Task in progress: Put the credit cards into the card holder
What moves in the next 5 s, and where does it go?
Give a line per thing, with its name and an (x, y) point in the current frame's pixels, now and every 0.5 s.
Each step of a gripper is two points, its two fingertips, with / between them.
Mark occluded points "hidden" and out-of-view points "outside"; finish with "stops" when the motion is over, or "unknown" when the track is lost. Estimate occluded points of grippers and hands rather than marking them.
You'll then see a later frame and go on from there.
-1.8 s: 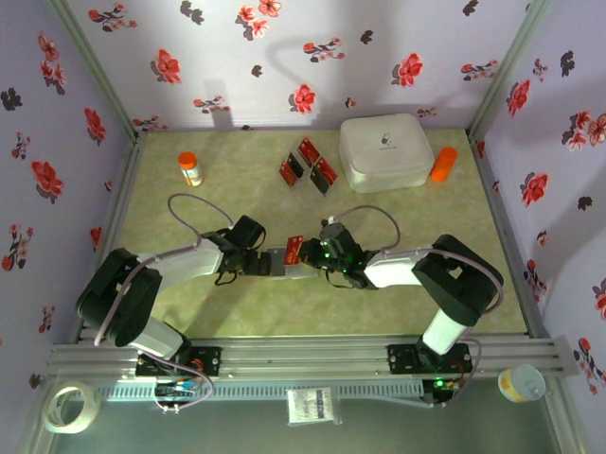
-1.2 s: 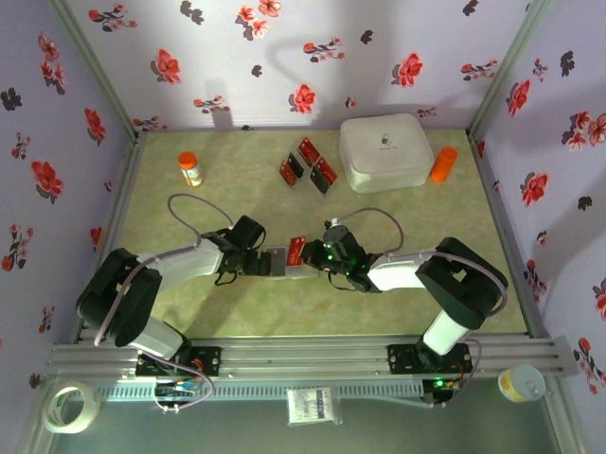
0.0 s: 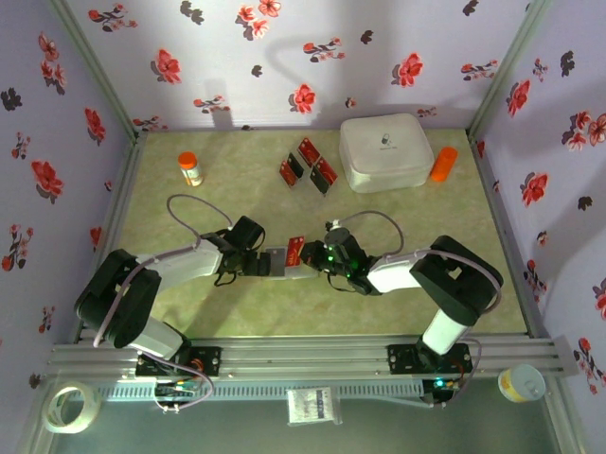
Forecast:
robot's left gripper: (230, 265)/(262, 266) (230, 265)/(262, 266) (234, 251)/(267, 252) (231, 262)/(263, 263) stops

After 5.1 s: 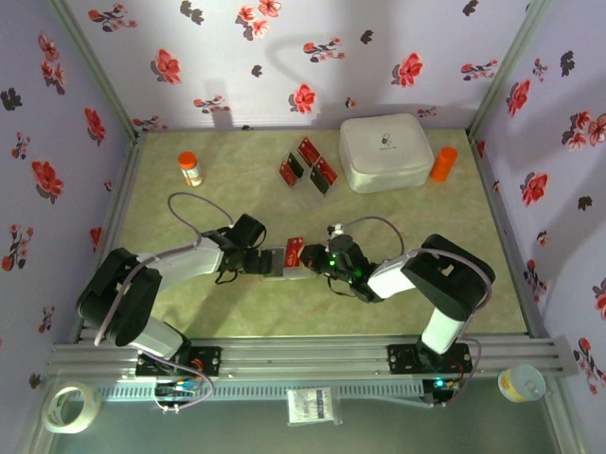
red VIP credit card: (294, 253) (294, 253) (295, 251) (296, 241) (290, 229) (289, 228) (290, 228) (290, 228) (296, 231) (307, 241) (311, 252)
robot's left gripper: (231, 263)/(263, 264) (231, 263)/(263, 264) (231, 263)/(263, 264) (244, 227)/(276, 222) (273, 224)/(291, 214) (283, 219)/(290, 214) (290, 213)/(291, 212) (292, 213)/(292, 213) (286, 218)/(296, 210) (249, 237)/(275, 226) (240, 256)/(272, 257)
robot's right gripper: (300, 252)/(301, 252) (300, 252)/(301, 253) (302, 253)/(302, 253) (305, 241)/(305, 242) (300, 230)/(300, 230) (299, 229)/(299, 229) (299, 227)/(300, 229) (299, 227)/(300, 230) (300, 227)/(300, 227) (316, 240)/(316, 240) (322, 252)/(322, 252)

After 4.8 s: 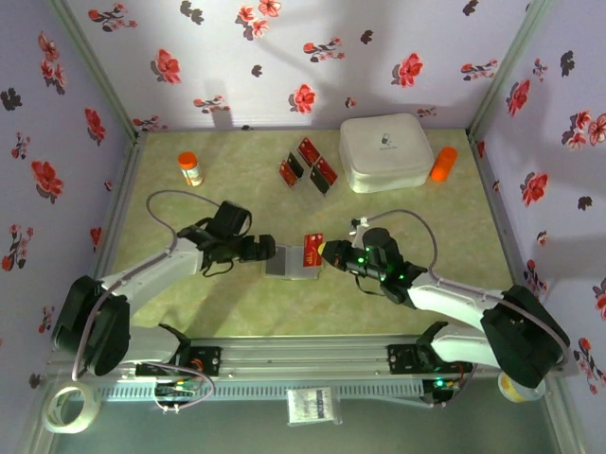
red VIP credit card: (312, 250) (309, 255) (306, 261) (300, 258) (295, 253) (294, 255) (293, 256) (293, 257) (293, 260) (293, 261) (287, 262)
robot's left gripper: (238, 252)/(270, 249) (238, 256)/(270, 259) (235, 259)/(268, 261) (232, 265)/(264, 267) stops
robot's right gripper: (321, 248)/(321, 248) (317, 260)/(317, 260) (312, 259)/(313, 259) (308, 257)/(308, 258) (302, 253)/(303, 253) (301, 253)/(301, 253) (300, 254)/(300, 254) (300, 257)/(300, 258) (300, 260)/(300, 260) stops

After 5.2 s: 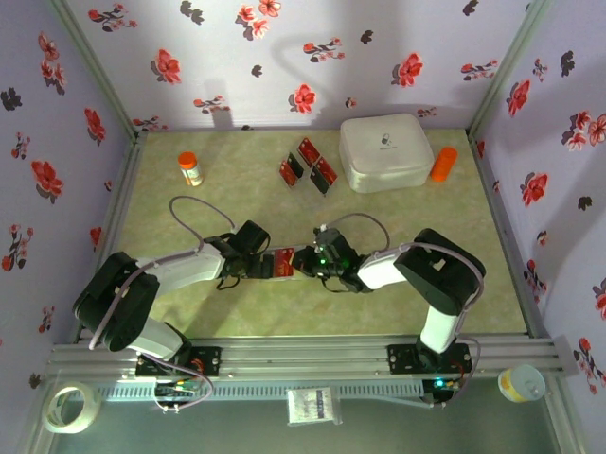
red VIP credit card: (283, 262) (283, 262) (280, 262) (278, 261) (275, 261) (274, 261) stops
robot's left gripper: (233, 267)/(265, 268) (233, 266)/(265, 267) (230, 266)/(262, 265) (226, 264)/(259, 262) (221, 260)/(254, 256) (220, 265)/(253, 261) (220, 266)/(253, 263) (220, 266)/(253, 263) (220, 266)/(253, 262) (222, 243)/(255, 236) (250, 246)/(283, 243)
robot's right gripper: (292, 261)/(293, 262) (290, 257)/(299, 259) (292, 260)/(293, 260) (282, 260)/(283, 260) (284, 254)/(285, 254) (289, 261)/(290, 261) (284, 260)/(285, 260) (282, 261)/(283, 261) (281, 260)/(281, 260) (292, 243)/(297, 244) (308, 242)/(309, 242)

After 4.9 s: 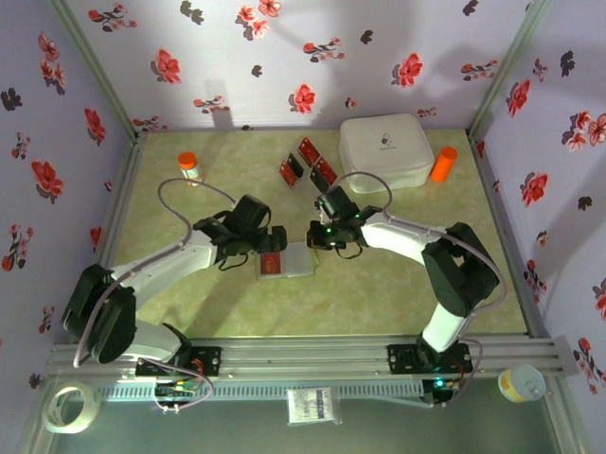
robot's left gripper: (246, 243)/(279, 239) (257, 256)/(289, 254) (257, 259)/(289, 257) (256, 263)/(286, 261) (256, 263)/(284, 261) (256, 262)/(283, 261) (256, 263)/(283, 261) (256, 263)/(283, 261) (256, 263)/(283, 261) (254, 259)/(286, 257) (232, 245)/(263, 237)
robot's right gripper: (310, 242)/(310, 243) (304, 245)/(305, 245) (298, 249)/(299, 249) (295, 250)/(296, 250) (292, 242)/(302, 244) (291, 244)/(302, 247) (289, 244)/(301, 247) (292, 244)/(304, 248) (290, 244)/(301, 248) (287, 242)/(298, 247) (268, 237)/(280, 241)

